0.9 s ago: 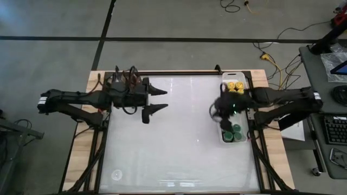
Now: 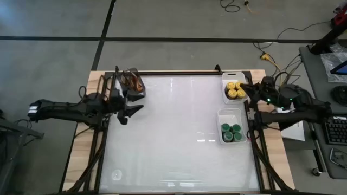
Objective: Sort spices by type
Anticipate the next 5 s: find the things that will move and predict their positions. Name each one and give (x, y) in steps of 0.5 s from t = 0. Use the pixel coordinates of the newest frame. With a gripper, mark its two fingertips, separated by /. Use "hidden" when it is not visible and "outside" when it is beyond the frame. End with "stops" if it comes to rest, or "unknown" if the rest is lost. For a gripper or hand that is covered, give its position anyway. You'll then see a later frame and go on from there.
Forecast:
robot's left gripper: (145, 97)/(144, 106) (142, 102)/(140, 111) (137, 102)/(137, 111) (135, 104)/(135, 114) (137, 108)/(136, 118) (138, 111)/(138, 121) stops
robot's right gripper: (235, 87)/(235, 87) (232, 98)/(232, 98) (238, 117)/(238, 116) (230, 120)/(230, 120) (220, 113)/(220, 113) (218, 115)/(218, 115) stops

